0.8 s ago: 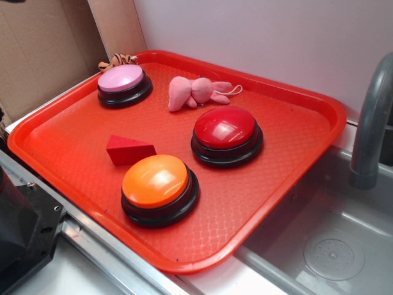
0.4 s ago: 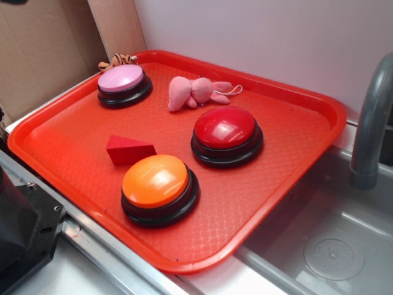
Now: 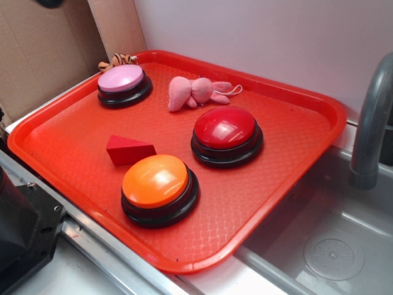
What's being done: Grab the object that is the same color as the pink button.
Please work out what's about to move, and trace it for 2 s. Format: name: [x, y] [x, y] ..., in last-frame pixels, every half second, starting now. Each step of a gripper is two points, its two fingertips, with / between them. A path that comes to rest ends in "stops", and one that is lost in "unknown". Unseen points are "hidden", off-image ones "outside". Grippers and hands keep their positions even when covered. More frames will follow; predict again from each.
robot's right gripper: outside/[63, 6] [118, 4]/[135, 28] [170, 42]/[180, 68] [193, 73]/[197, 99] [193, 86]/[197, 106]

